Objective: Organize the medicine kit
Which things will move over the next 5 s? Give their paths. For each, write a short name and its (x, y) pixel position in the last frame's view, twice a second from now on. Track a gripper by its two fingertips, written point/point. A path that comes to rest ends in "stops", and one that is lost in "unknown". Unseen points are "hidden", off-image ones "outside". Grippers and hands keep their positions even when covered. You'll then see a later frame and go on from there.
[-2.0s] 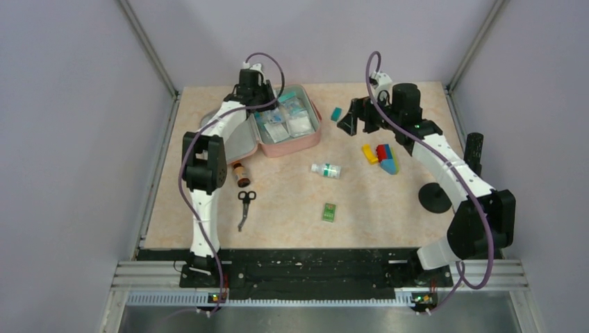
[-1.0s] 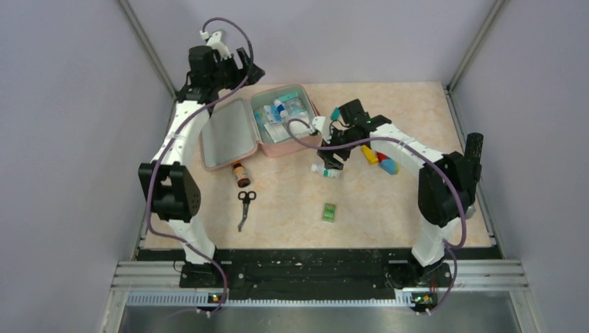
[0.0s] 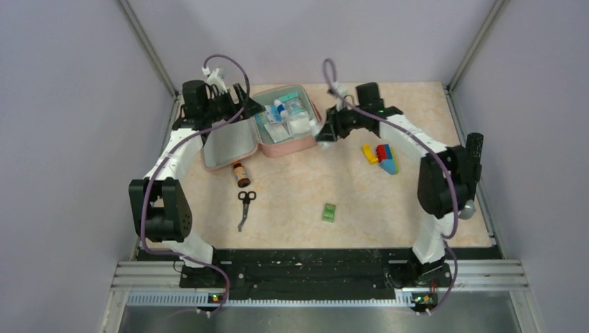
white bottle with green label: (320, 136) (307, 115) (304, 114) (300, 115) (296, 105) (288, 125) (296, 130) (302, 130) stops
robot's left gripper: (251, 111)/(265, 107) (297, 96)/(304, 100) (303, 96)/(307, 99) (306, 98)/(308, 100) (300, 90)/(304, 92) (288, 114)/(293, 118) (295, 128)/(299, 133) (308, 122)/(314, 129) (301, 109)/(313, 118) (231, 156)/(247, 153) (236, 170)/(249, 165)
robot's right gripper: (317, 140)/(321, 136) (308, 118)/(309, 114) (305, 118)/(306, 114) (302, 121)/(303, 117) (309, 124)/(314, 115) (339, 134)/(350, 125) (341, 142)/(353, 133) (341, 142)/(353, 134) (341, 143)/(353, 134) stops

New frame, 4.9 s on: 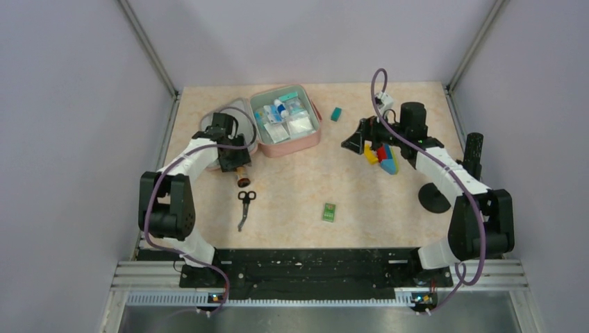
brown medicine bottle: (241, 174) (253, 154) (265, 134) (277, 115) (281, 125) (282, 136) (281, 137) stops
robot's left gripper: (236, 169)/(249, 164) (240, 174)/(250, 170) (245, 179)/(255, 177) (271, 119)/(278, 125) (275, 124)/(279, 132) (278, 134)/(280, 143) (276, 132)/(278, 144) (278, 129)/(282, 141) (258, 152)/(269, 159) (239, 191)/(250, 192) (254, 193)/(257, 193)

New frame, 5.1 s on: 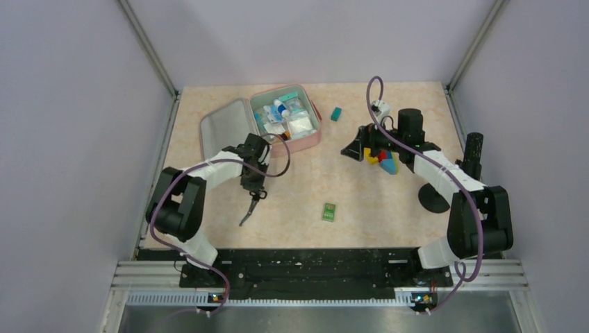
black-handled scissors: (252, 206) (275, 200) (294, 186) stops
robot's left gripper: (257, 192)/(260, 193) (287, 189)/(289, 191) (305, 176)/(311, 184) (277, 179)/(278, 187) (276, 182)/(277, 186) (271, 178)/(271, 185) (273, 180)/(275, 188) (273, 181)/(274, 189) (276, 185)/(278, 193) (277, 186)/(278, 194) (278, 192)/(278, 192)
robot's right gripper: (342, 152)/(355, 145) (344, 157)/(358, 149) (345, 159)/(358, 150) (346, 169)/(354, 150) (342, 176)/(344, 154) (339, 178)/(341, 158) (338, 168)/(343, 150) (336, 165)/(342, 147) (337, 165)/(343, 148) (337, 167)/(343, 150) (332, 168)/(339, 154)

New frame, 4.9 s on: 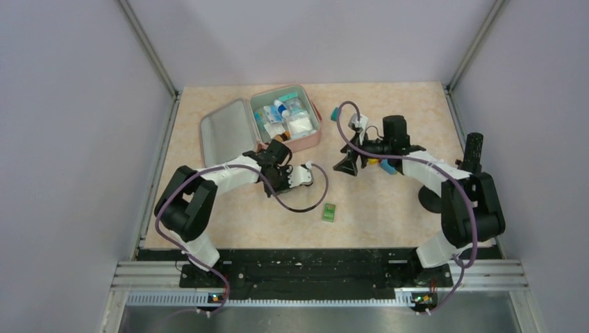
robot's left gripper: (277, 192)/(278, 193) (278, 189)/(278, 189) (279, 185)/(279, 185) (274, 179)/(276, 184) (272, 186)/(274, 190) (275, 186)/(276, 188) (278, 188)/(278, 188) (278, 188)/(278, 188) (278, 187)/(278, 187) (275, 184)/(278, 189) (268, 185)/(277, 192)
robot's right gripper: (334, 167)/(341, 152) (321, 174)/(328, 163) (317, 181)/(326, 173) (316, 179)/(325, 170) (316, 179)/(326, 170) (316, 178)/(326, 169) (313, 179)/(322, 170) (310, 187)/(315, 178) (308, 187)/(308, 187) stops

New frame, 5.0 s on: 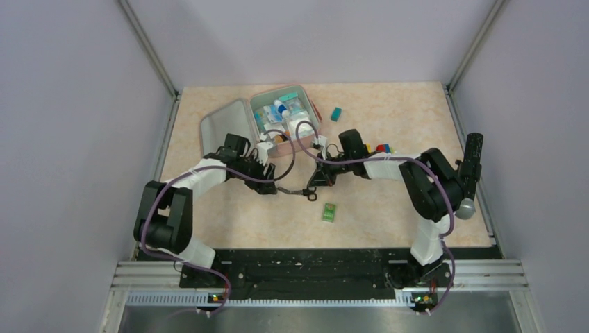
black-handled scissors: (297, 192) (301, 194) (298, 191) (298, 183) (300, 181) (301, 181) (301, 181) (304, 177) (313, 160) (316, 154) (317, 154)
robot's left gripper: (268, 185)/(277, 191) (278, 179)/(284, 184) (280, 183)/(285, 188) (285, 185)/(286, 185) (287, 184)/(287, 184) (286, 185)/(286, 185) (288, 183)/(288, 183) (284, 175)/(287, 178) (231, 145)/(248, 143) (189, 164)/(203, 151) (195, 165)/(202, 156)
robot's right gripper: (308, 185)/(308, 185) (311, 186)/(311, 186) (310, 182)/(310, 182) (309, 174)/(309, 174) (309, 176)/(311, 168) (310, 177)/(311, 170) (310, 178)/(311, 175) (311, 177)/(311, 177) (323, 159)/(323, 159) (325, 152)/(325, 152) (326, 153)/(326, 153)

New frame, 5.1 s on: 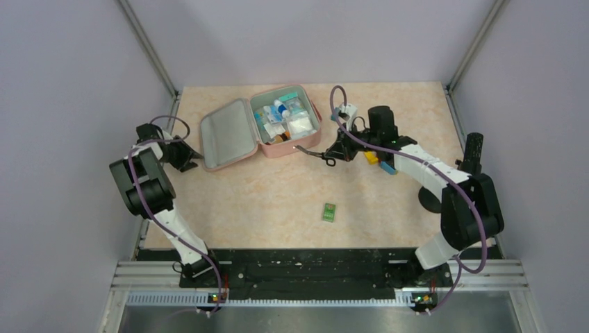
pink medicine case with lid: (262, 126) (262, 126) (264, 126) (267, 122) (275, 118) (279, 116) (280, 115) (281, 115) (286, 112) (289, 112) (293, 112)
white bottle with green label: (300, 126) (300, 126) (303, 125) (310, 124) (320, 120) stops
brown medicine bottle: (279, 139) (279, 139) (283, 138) (292, 136) (301, 134) hidden hidden hidden (305, 133) stops
black-handled scissors: (317, 155) (317, 155) (318, 157) (306, 158) (272, 170) (260, 158) (257, 146) (263, 148) (301, 134) (291, 115) (281, 97)
robot's left gripper: (197, 164)/(202, 156) (199, 156)/(202, 152) (204, 151)/(204, 151) (205, 137)/(205, 137) (212, 130)/(212, 130) (218, 129)/(218, 129) (210, 137)/(217, 123) (230, 118)/(233, 109) (250, 104)/(259, 91) (253, 96)/(265, 85) (252, 96)/(264, 84)
robot's right gripper: (326, 154)/(326, 154) (326, 155)/(326, 155) (326, 157)/(326, 157) (316, 157)/(316, 157) (281, 169)/(281, 169) (264, 149)/(264, 149) (264, 144)/(264, 144) (270, 150)/(270, 150) (311, 132)/(311, 132) (300, 106)/(300, 106) (288, 98)/(288, 98)

